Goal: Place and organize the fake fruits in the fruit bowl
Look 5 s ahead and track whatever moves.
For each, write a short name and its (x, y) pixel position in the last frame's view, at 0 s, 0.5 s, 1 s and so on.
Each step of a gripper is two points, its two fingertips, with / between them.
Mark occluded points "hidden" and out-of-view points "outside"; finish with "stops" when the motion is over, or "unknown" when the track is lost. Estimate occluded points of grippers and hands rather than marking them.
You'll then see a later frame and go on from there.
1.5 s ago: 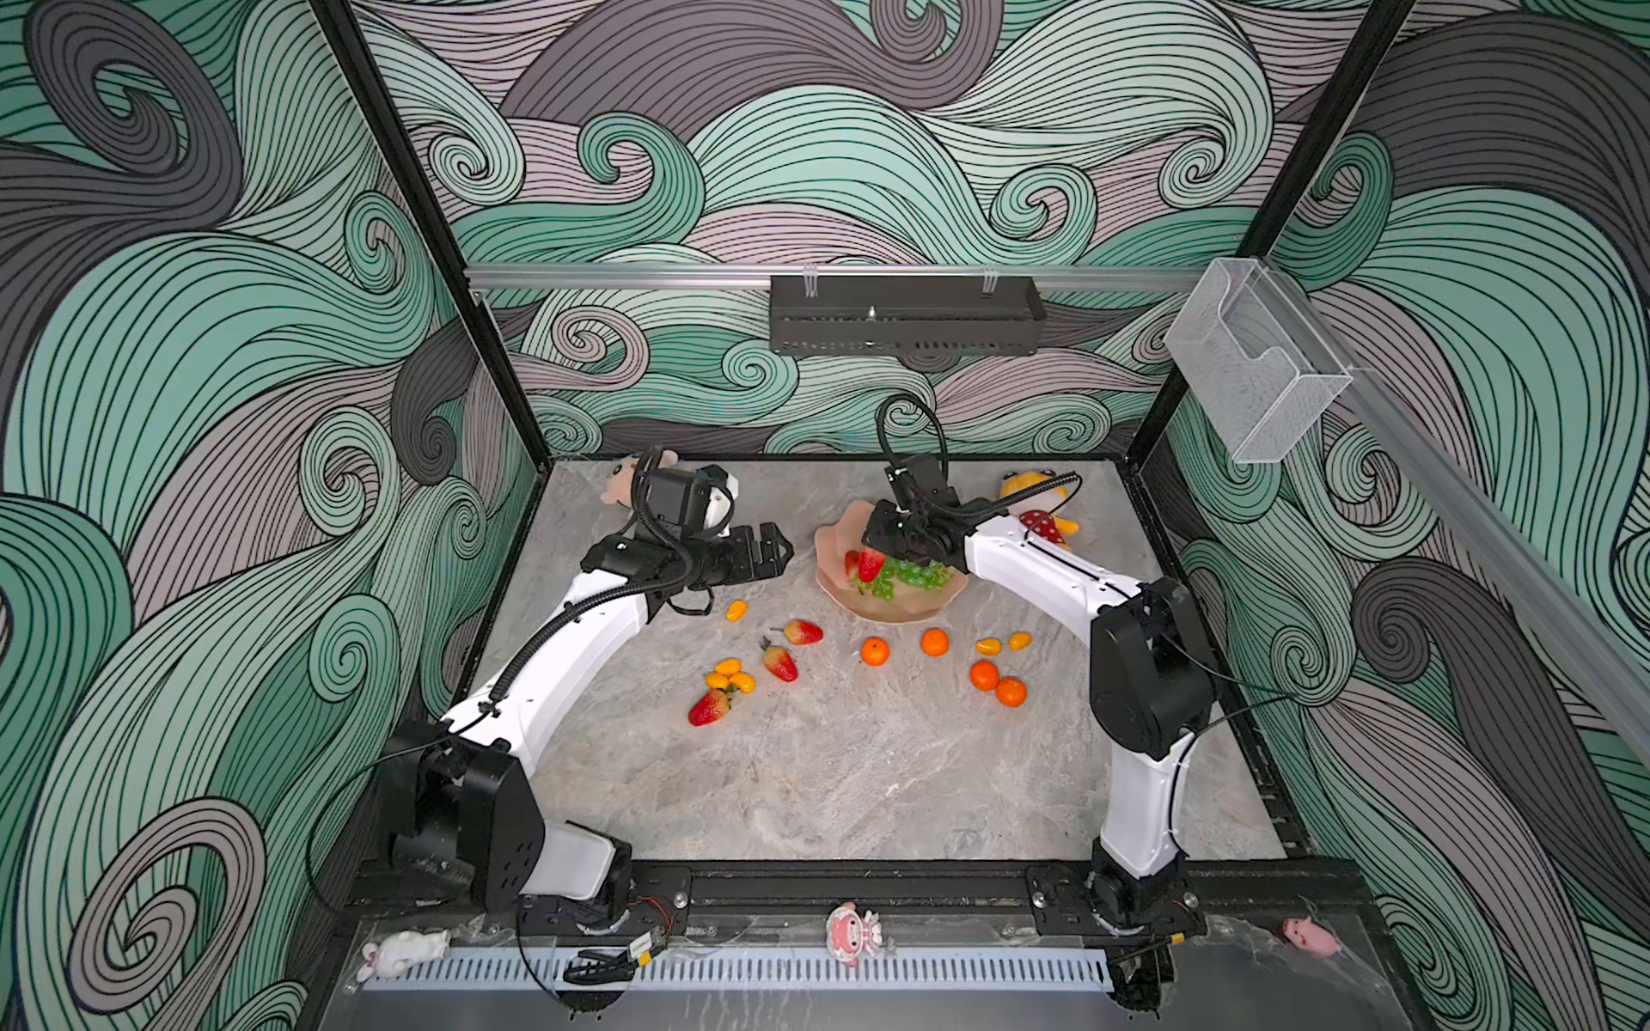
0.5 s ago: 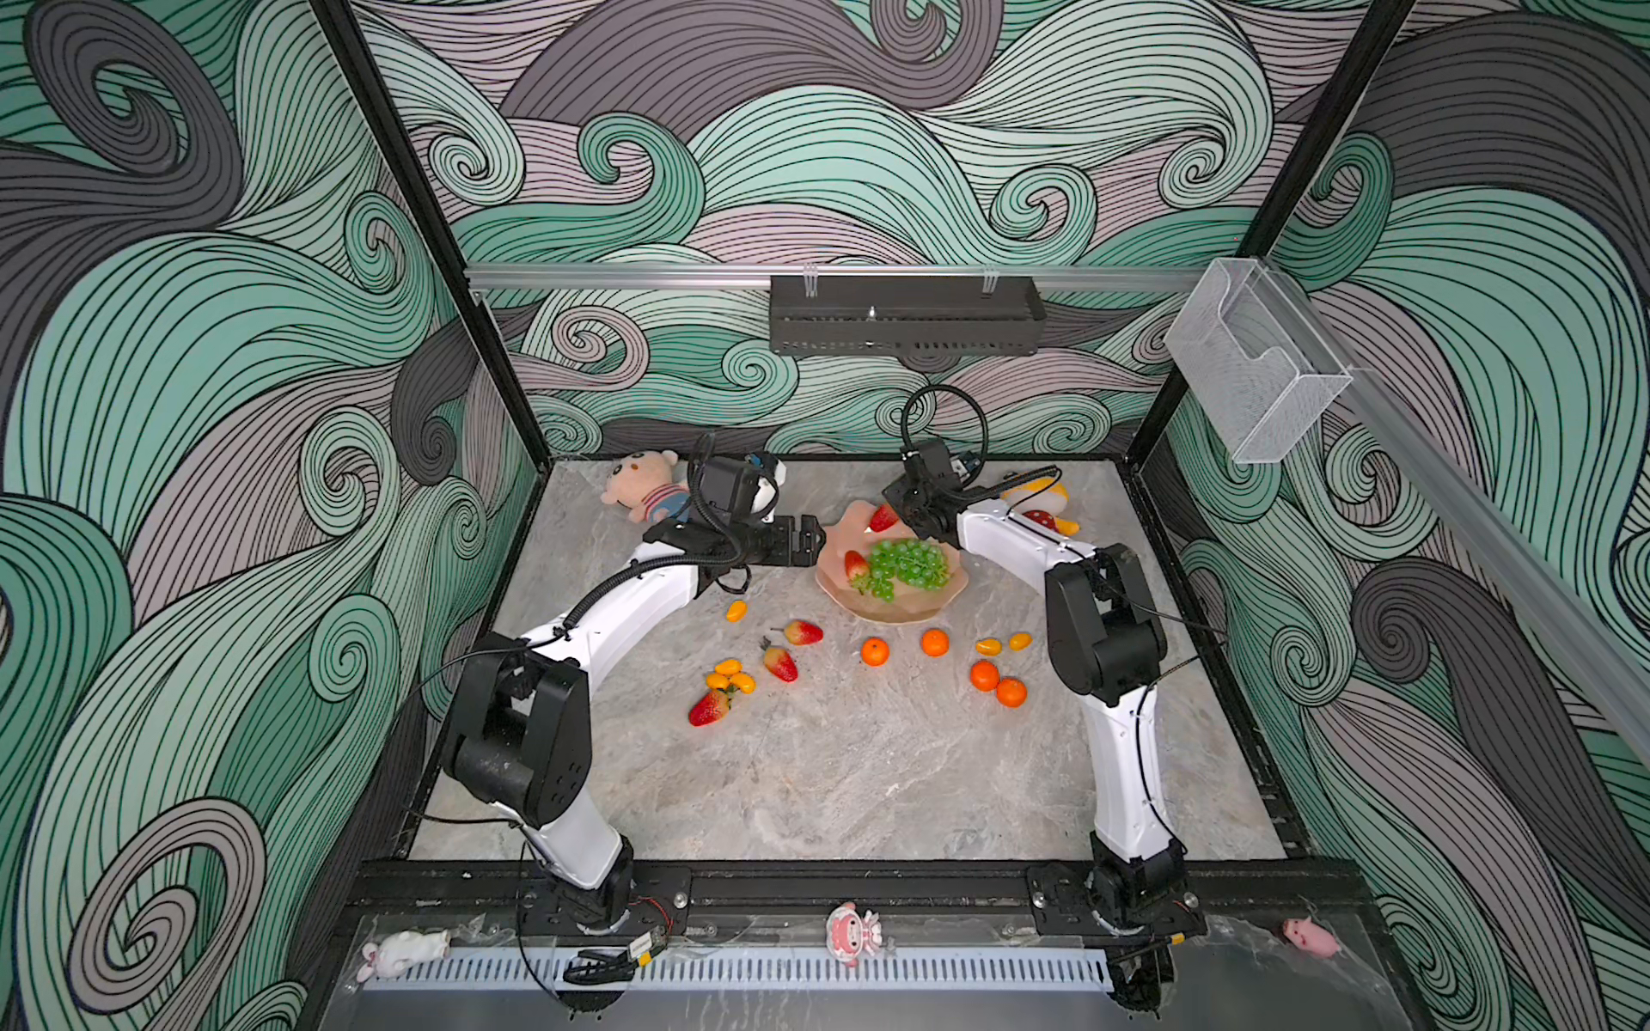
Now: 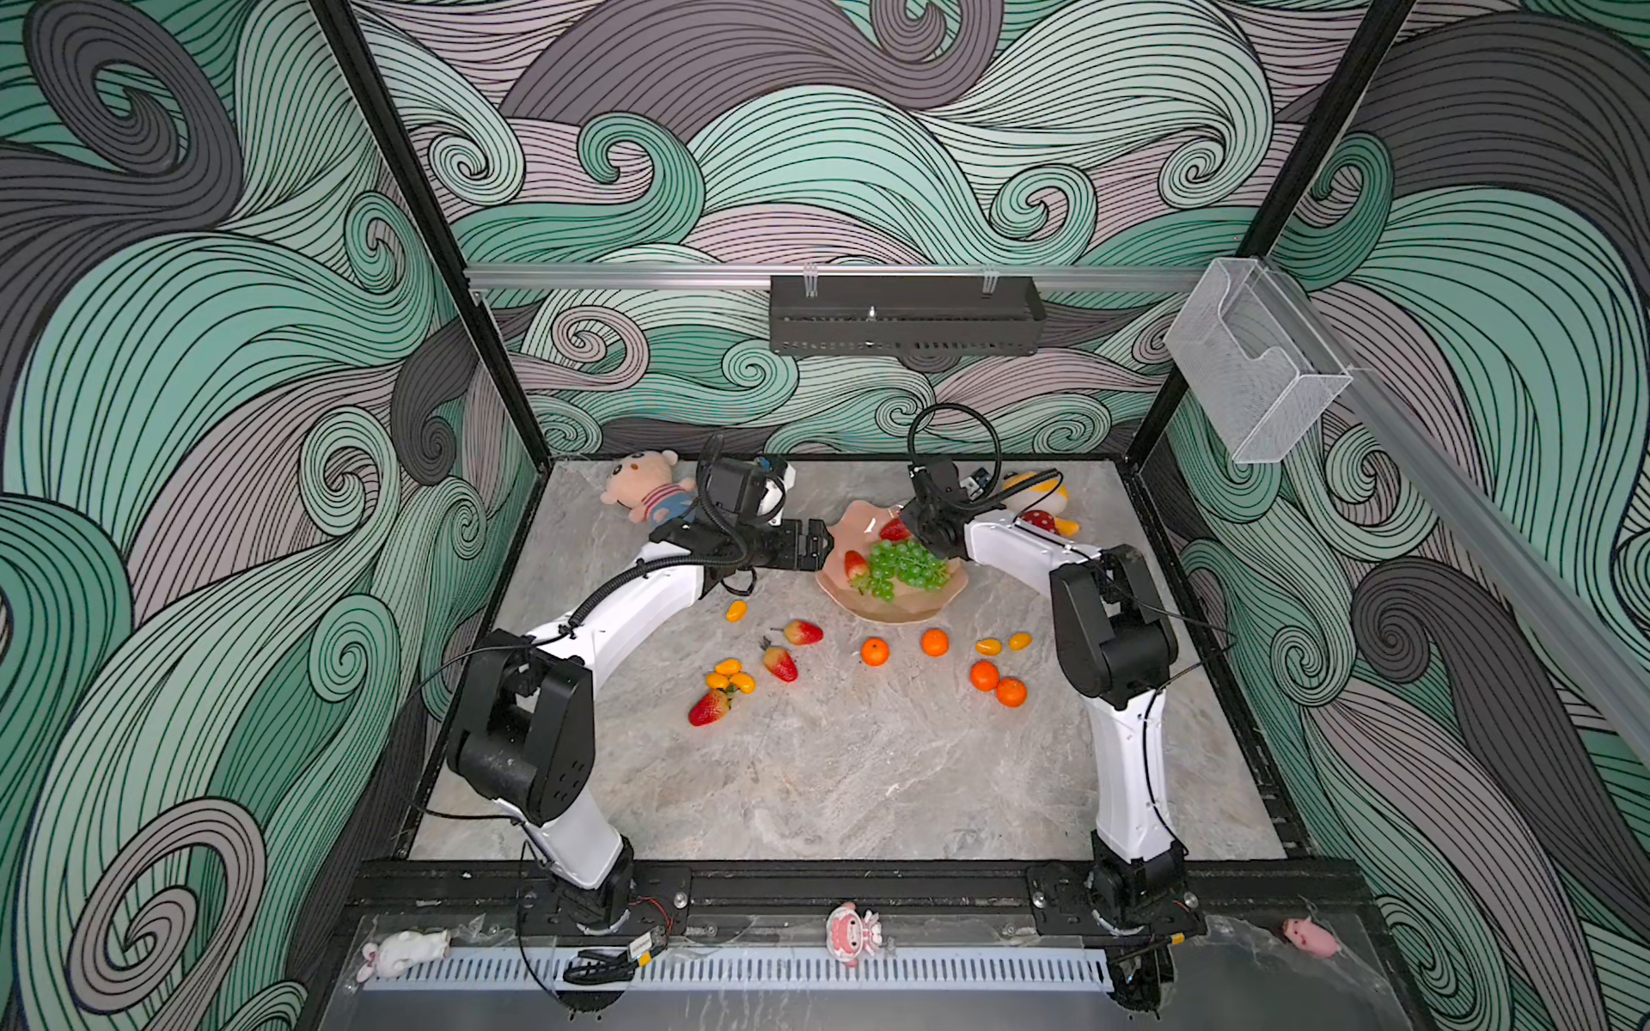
red strawberry: (779, 662) (779, 662) (779, 662) (779, 662) (779, 662) (779, 662) (779, 663) (785, 664) (802, 647) (846, 652) (896, 652)
robot's left gripper: (780, 540)/(835, 544) (745, 564)/(805, 556) (709, 646)/(768, 633) (677, 666)/(724, 630) (656, 666)/(689, 620) (654, 666)/(684, 618) (656, 667)/(686, 621) (659, 668)/(690, 624) (659, 670)/(691, 627) (682, 660)/(723, 626) (717, 666)/(764, 639)
robot's right gripper: (920, 515)/(928, 524) (932, 496)/(952, 507) (860, 591)/(882, 586) (799, 629)/(819, 617) (759, 644)/(778, 628) (751, 643)/(768, 627) (757, 648)/(769, 637) (762, 646)/(765, 643) (772, 627)/(772, 627) (821, 623)/(821, 623) (874, 619)/(874, 618)

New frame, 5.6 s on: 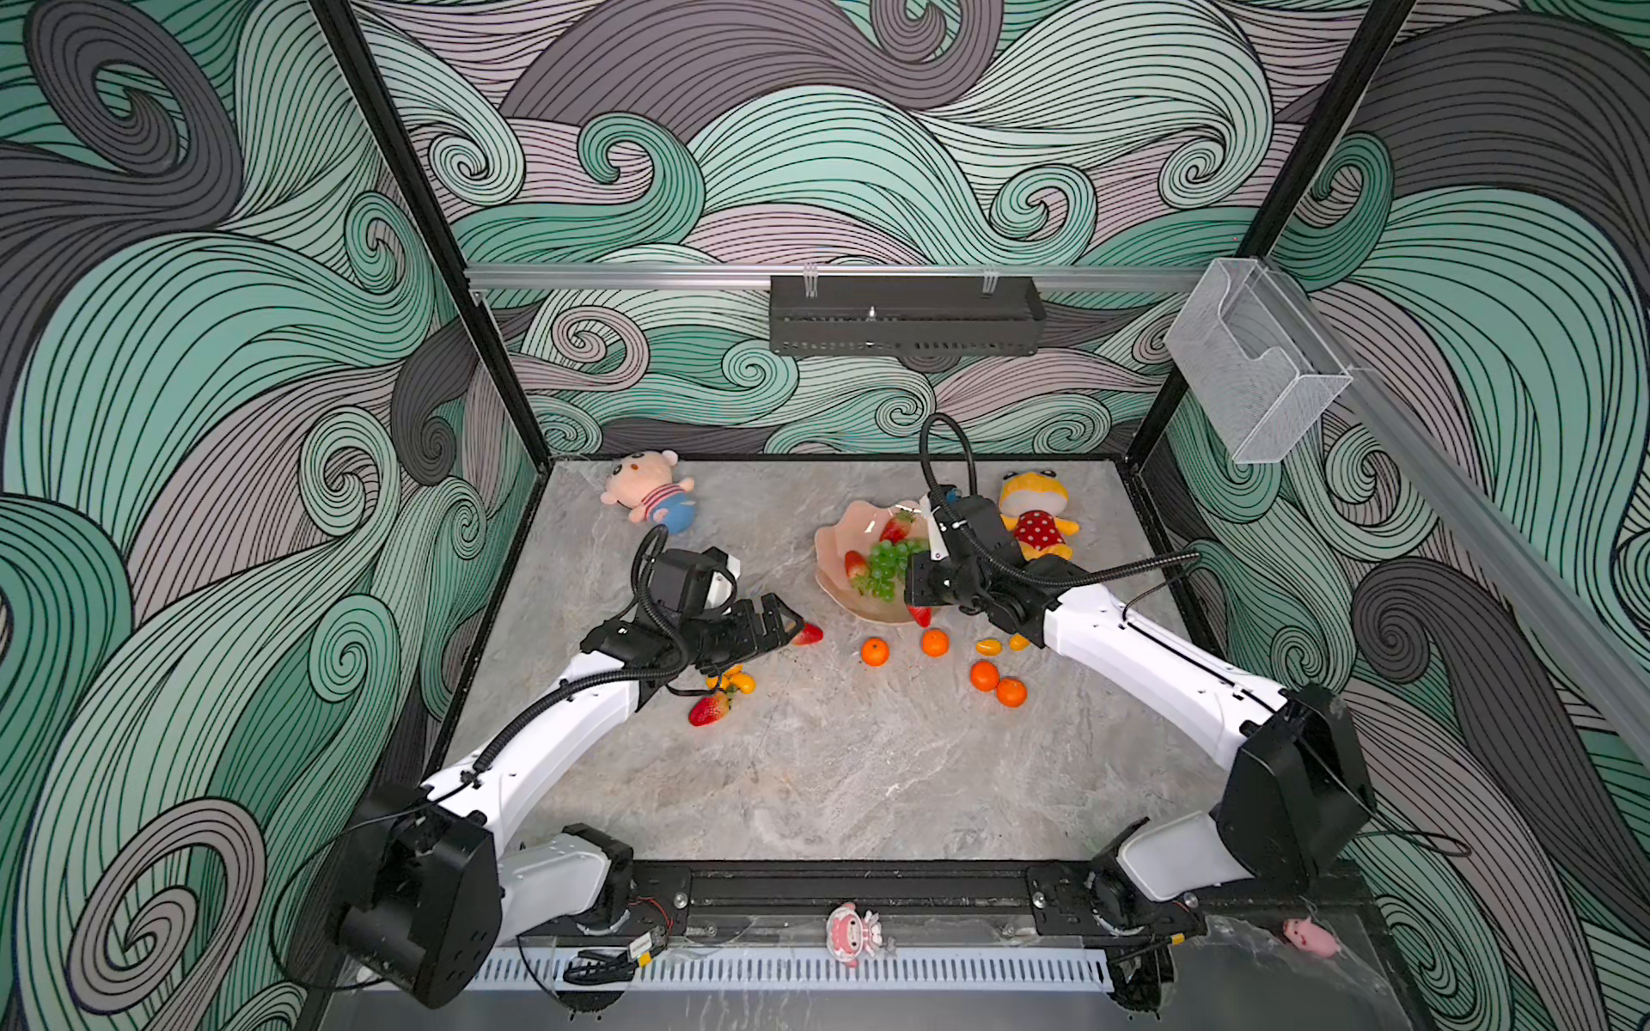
red strawberry: (918, 611) (923, 565) (928, 545) (932, 542) (936, 539) (933, 536) (925, 539) (925, 539) hidden (925, 539) (925, 539)
robot's left gripper: (755, 646)/(804, 624) (783, 600)/(830, 579) (800, 572)/(845, 552) (804, 563)/(849, 544) (805, 563)/(850, 545) (804, 564)/(850, 546) (801, 564)/(849, 548) (769, 627)/(821, 616) (747, 672)/(801, 657) (729, 672)/(785, 653) (691, 667)/(740, 634)
robot's right gripper: (909, 571)/(909, 571) (915, 535)/(915, 535) (904, 509)/(905, 508) (912, 507)/(912, 506) (916, 515)/(916, 515) (906, 517)/(922, 511) (917, 510)/(937, 503) (904, 558)/(929, 551) (879, 623)/(909, 616) (866, 646)/(890, 638) (802, 656)/(822, 642)

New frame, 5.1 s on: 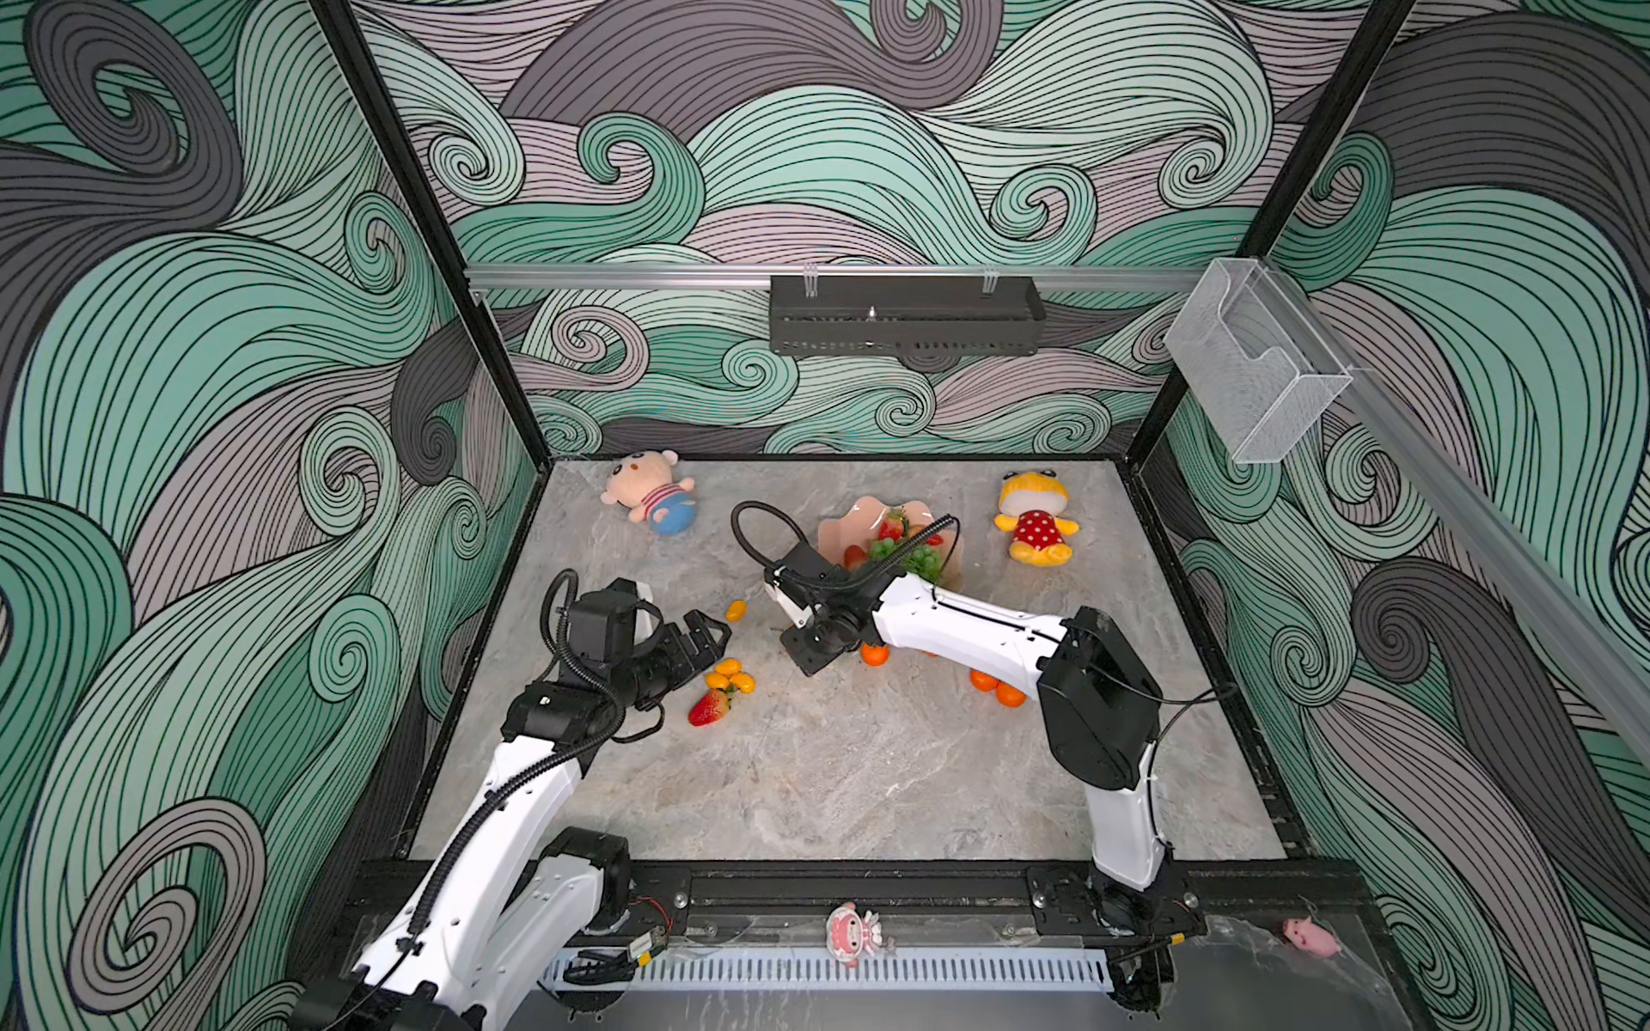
red strawberry: hidden hidden (803, 632) (806, 633) (809, 634) (811, 634) (812, 634) (810, 637) (824, 636) (862, 604) (877, 552)
robot's left gripper: (683, 665)/(730, 630) (664, 668)/(700, 623) (656, 666)/(686, 618) (658, 665)/(688, 617) (659, 665)/(688, 617) (660, 665)/(690, 618) (663, 666)/(692, 619) (667, 666)/(699, 623) (688, 664)/(726, 629) (732, 644)/(779, 618) (758, 599)/(807, 577)
robot's right gripper: (796, 656)/(816, 642) (776, 639)/(793, 622) (766, 628)/(779, 610) (770, 626)/(781, 609) (771, 630)/(784, 608) (774, 635)/(785, 614) (781, 636)/(787, 622) (789, 635)/(790, 632) (803, 612)/(803, 611) (853, 588)/(854, 588) (885, 524)/(885, 525)

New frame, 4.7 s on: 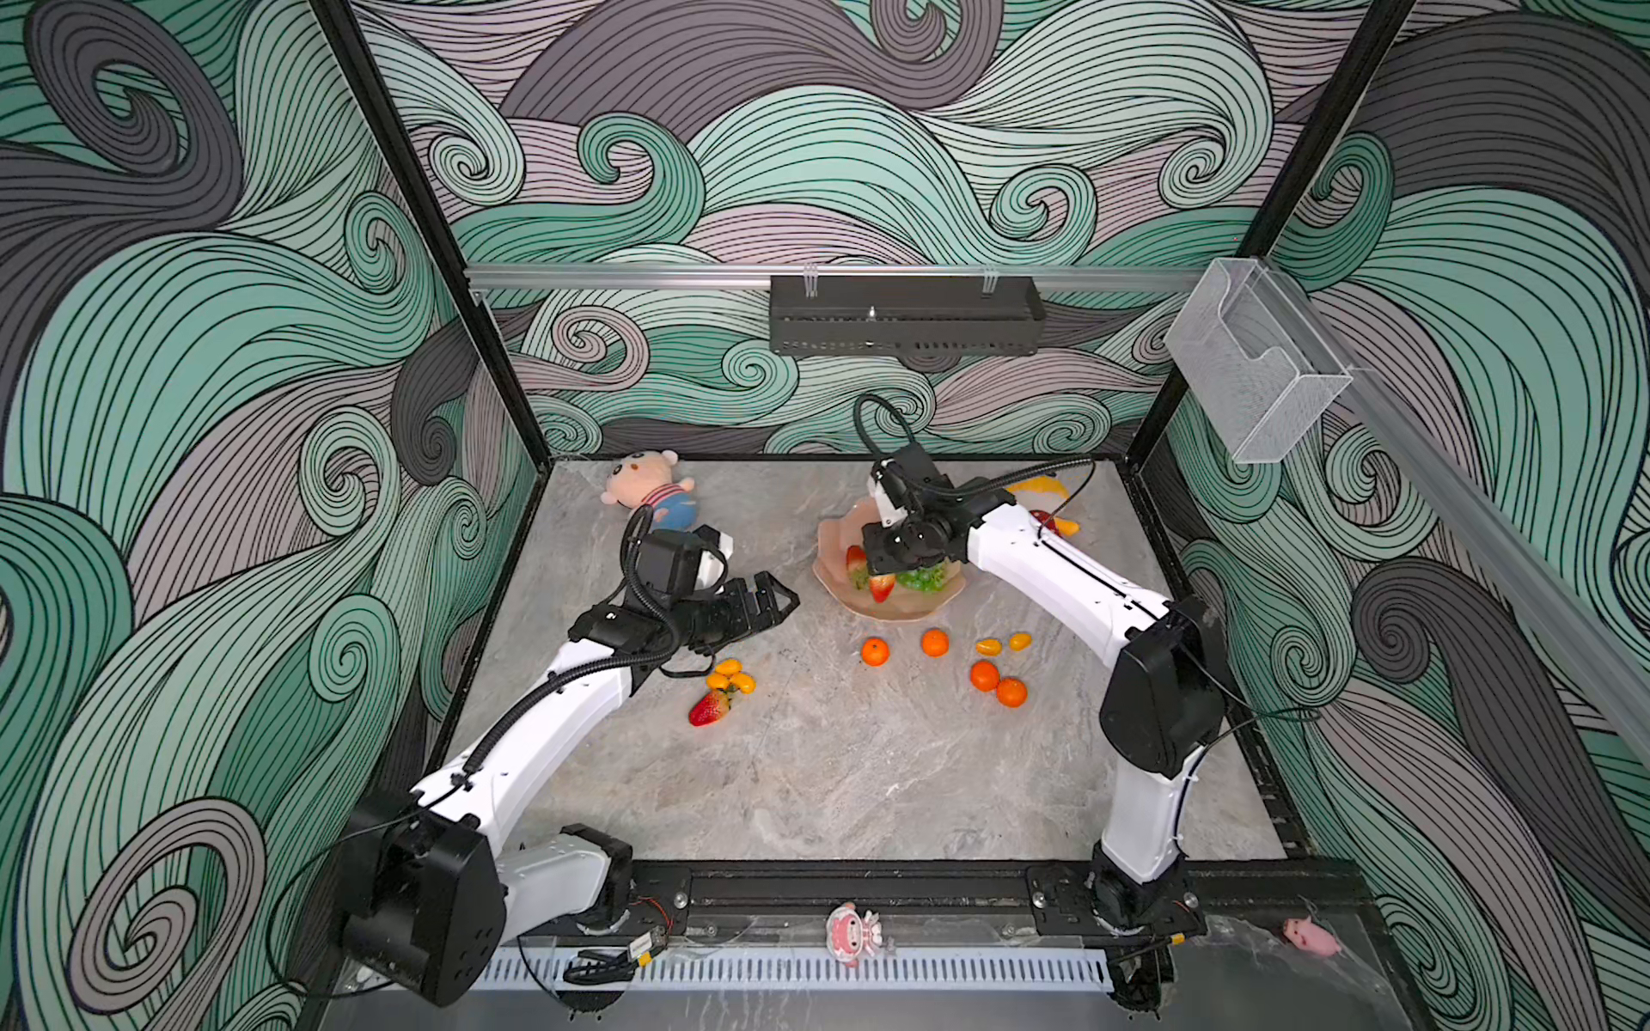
red strawberry: (879, 585) (873, 539) (853, 528) (861, 534) (864, 539) (864, 541) (864, 541) hidden (864, 541) stops
robot's left gripper: (749, 623)/(798, 600) (763, 583)/(813, 562) (767, 575)/(817, 555) (768, 575)/(818, 556) (767, 578)/(817, 559) (744, 602)/(798, 584) (722, 653)/(776, 632) (687, 682)/(741, 652) (636, 695)/(690, 652) stops
robot's right gripper: (876, 557)/(876, 557) (869, 513)/(869, 513) (856, 504)/(856, 504) (869, 509)/(869, 510) (872, 506)/(884, 508) (885, 515)/(902, 517) (866, 582)/(882, 581) (801, 643)/(816, 639) (773, 691)/(789, 692) (751, 685)/(767, 691) (733, 691)/(754, 701)

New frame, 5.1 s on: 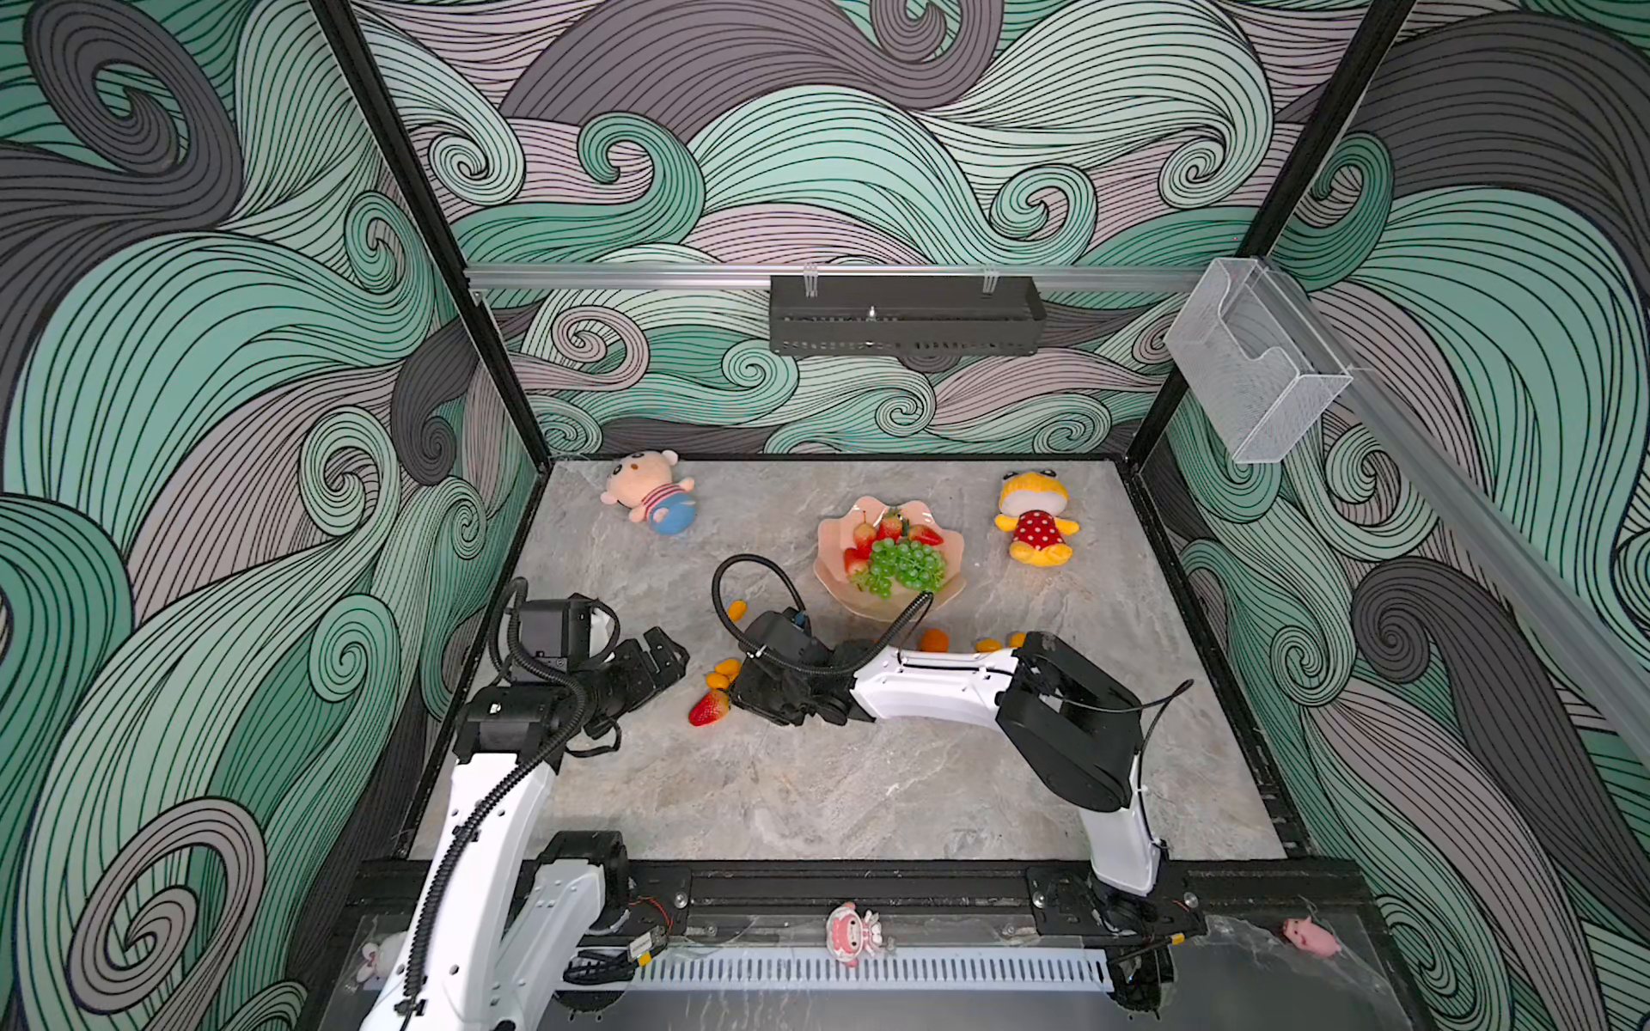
red strawberry: (709, 706) (709, 706) (709, 708) (709, 711) (708, 711) (706, 712) (708, 714) (737, 702) (783, 682) (830, 663) (884, 615)
robot's left gripper: (633, 694)/(687, 654) (635, 694)/(689, 654) (638, 693)/(692, 654) (641, 692)/(695, 654) (642, 690)/(696, 652) (643, 687)/(696, 650) (644, 686)/(697, 648) (645, 686)/(698, 648) (651, 683)/(704, 647) (704, 671)/(758, 646) (754, 629)/(808, 608)
robot's right gripper: (729, 691)/(751, 701) (722, 693)/(750, 706) (718, 694)/(745, 707) (720, 680)/(740, 692) (713, 677)/(731, 689) (714, 683)/(723, 689) (717, 682)/(722, 685) (719, 676)/(720, 677) (748, 660)/(749, 661) (832, 637)/(832, 637) (898, 588)/(898, 588)

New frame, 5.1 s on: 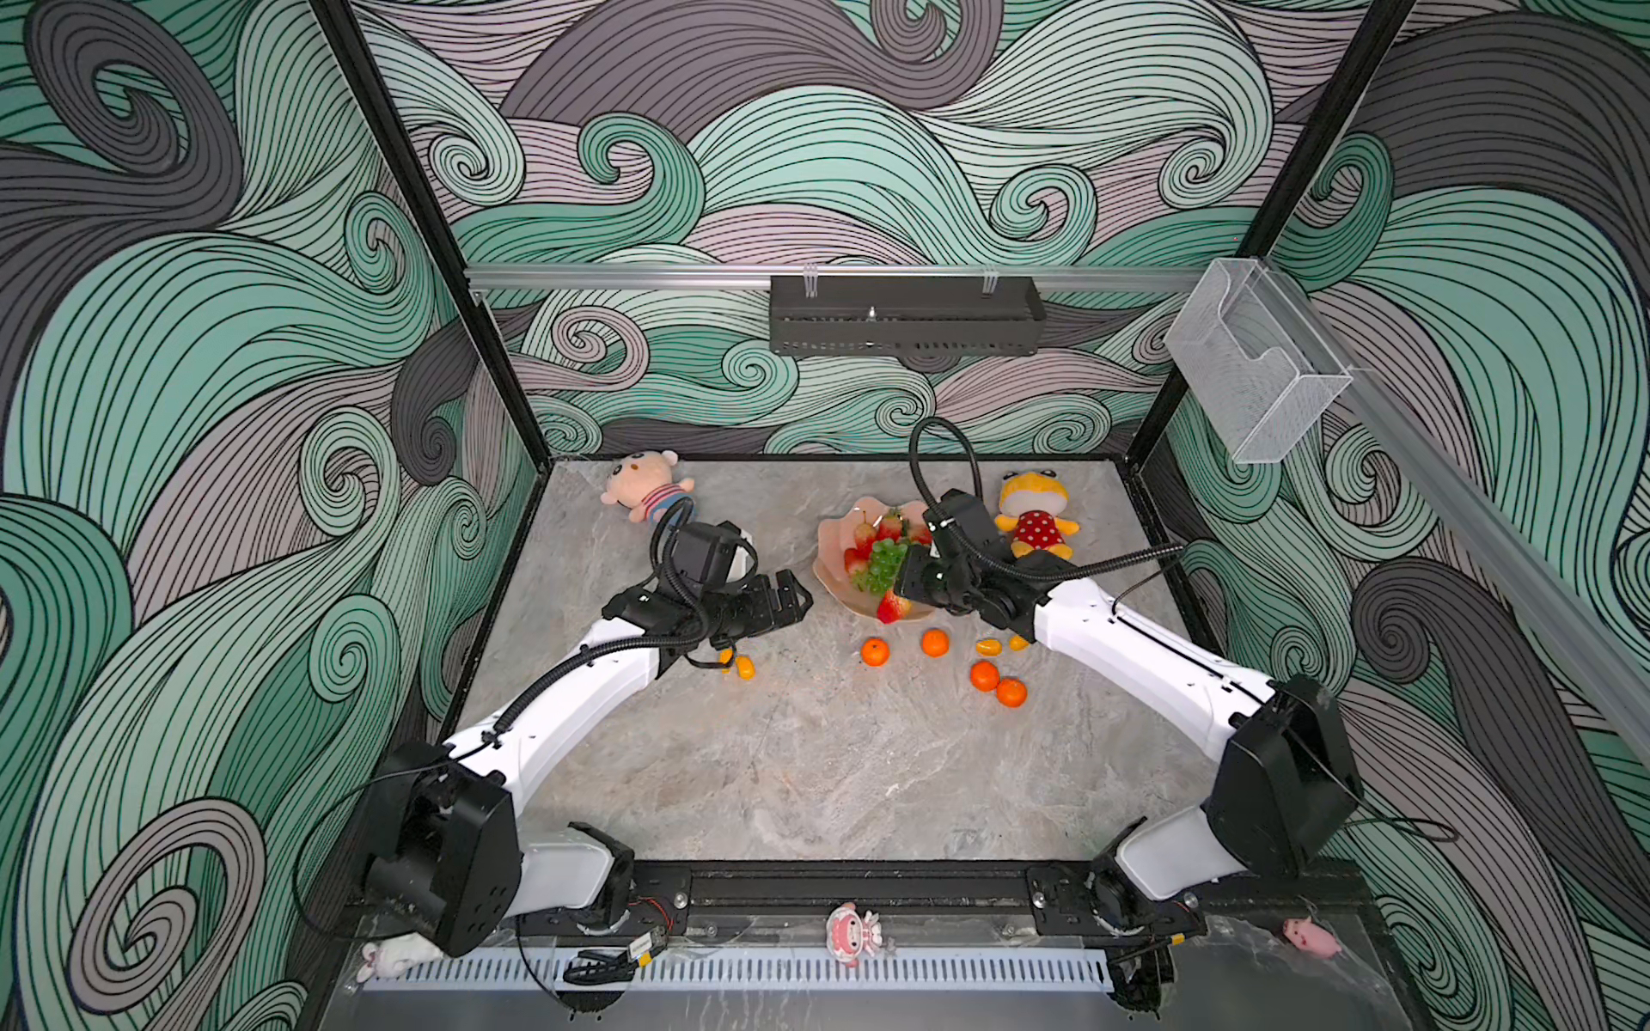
red strawberry: (892, 606) (873, 553) (865, 546) stops
robot's left gripper: (759, 620)/(812, 600) (771, 575)/(824, 554) (764, 564)/(818, 544) (763, 567)/(816, 547) (763, 570)/(817, 550) (761, 571)/(816, 552) (796, 626)/(856, 620) (863, 678)/(927, 692) (887, 674)/(949, 690) stops
robot's right gripper: (903, 575)/(904, 575) (883, 523)/(883, 523) (855, 517)/(855, 517) (856, 512)/(857, 512) (856, 501)/(869, 504) (882, 504)/(899, 507) (942, 581)/(961, 584) (995, 663)/(1020, 668) (1005, 673)/(1034, 681) (1001, 686)/(1033, 694) (998, 691)/(1030, 698)

